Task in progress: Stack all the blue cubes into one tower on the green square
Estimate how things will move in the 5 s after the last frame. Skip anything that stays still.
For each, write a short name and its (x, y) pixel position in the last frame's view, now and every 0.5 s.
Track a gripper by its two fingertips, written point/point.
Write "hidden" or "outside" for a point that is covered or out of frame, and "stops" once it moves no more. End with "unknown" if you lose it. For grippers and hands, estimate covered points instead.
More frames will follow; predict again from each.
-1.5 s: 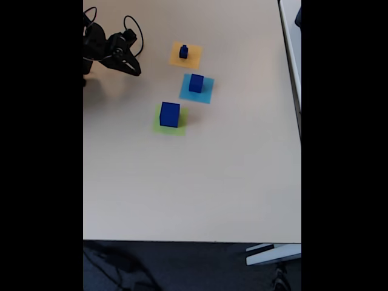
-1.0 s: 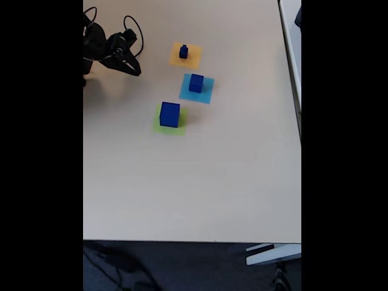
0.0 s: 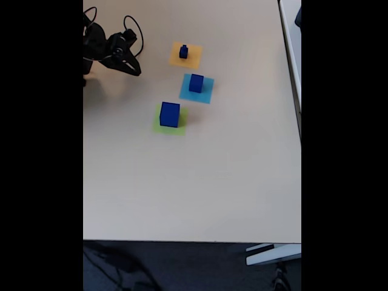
gripper: (138, 76)/(138, 76) (138, 76)/(138, 76) (138, 76)/(138, 76) (138, 76)/(138, 76) (138, 76)/(138, 76) (138, 76)/(138, 76) (138, 76)/(138, 76) (138, 76)/(138, 76) (138, 76)/(138, 76) (141, 74)/(141, 74) (146, 73)/(146, 73)

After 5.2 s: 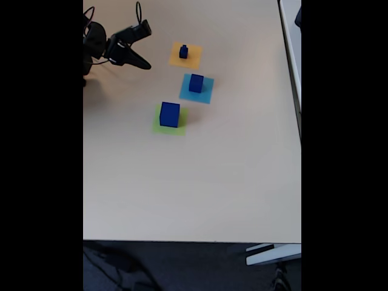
gripper: (150, 71)/(150, 71) (157, 63)/(157, 63) (163, 63)/(163, 63) (177, 60)/(177, 60) (193, 53)/(193, 53) (193, 56)/(193, 63) (194, 62)/(191, 85) (203, 63)/(198, 86) (199, 68)/(194, 90) (198, 79)/(194, 101) (199, 82)/(196, 100)

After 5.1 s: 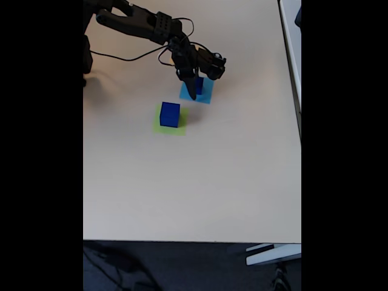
medium blue cube: (196, 85) (197, 85) (198, 85) (195, 82) (183, 80) (173, 89) (171, 98) (171, 103) stops
gripper: (199, 82)/(196, 98) (199, 82)/(198, 92) (199, 83)/(199, 91) (196, 77)/(196, 85) (186, 77)/(186, 85) (175, 87)/(174, 96) (172, 97)/(170, 105) (173, 102)/(171, 110) stops

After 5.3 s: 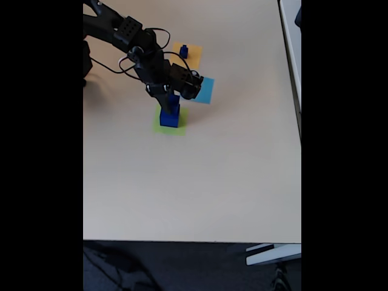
gripper: (174, 102)/(172, 110) (174, 102)/(172, 110) (173, 104)/(170, 112) (173, 104)/(170, 112) (173, 104)/(171, 113) (173, 104)/(170, 114) (173, 104)/(169, 119) (181, 99)/(177, 116) (208, 74)/(209, 93) (210, 34)/(208, 55) (198, 27)/(195, 45)

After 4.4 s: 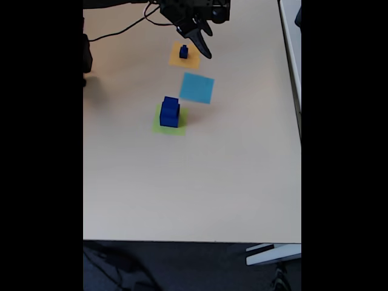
gripper: (213, 37)/(213, 58) (200, 27)/(196, 45) (196, 31)/(193, 48) (193, 36)/(190, 51) (191, 39)/(188, 52) (190, 41)/(188, 54) (190, 42)/(188, 52) (189, 43)/(188, 53) (189, 44)/(188, 51) (188, 44)/(188, 49) (188, 44)/(188, 46)

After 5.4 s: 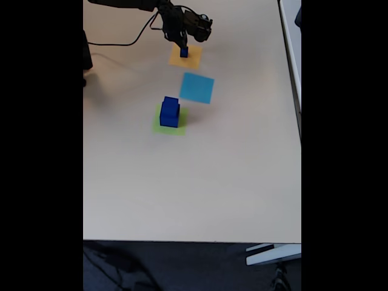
tiny blue cube: (184, 47) (184, 47) (184, 47) (187, 50) (191, 57) (195, 71) (196, 80) (197, 84) (199, 86) stops
gripper: (188, 44)/(188, 46) (187, 46)/(187, 48) (187, 47)/(187, 49) (189, 47)/(188, 48) (194, 55)/(194, 57) (198, 73)/(198, 74) (199, 78)/(199, 80) (198, 82)/(198, 84) (200, 82)/(200, 86) (206, 65)/(205, 73) (201, 48)/(198, 61)

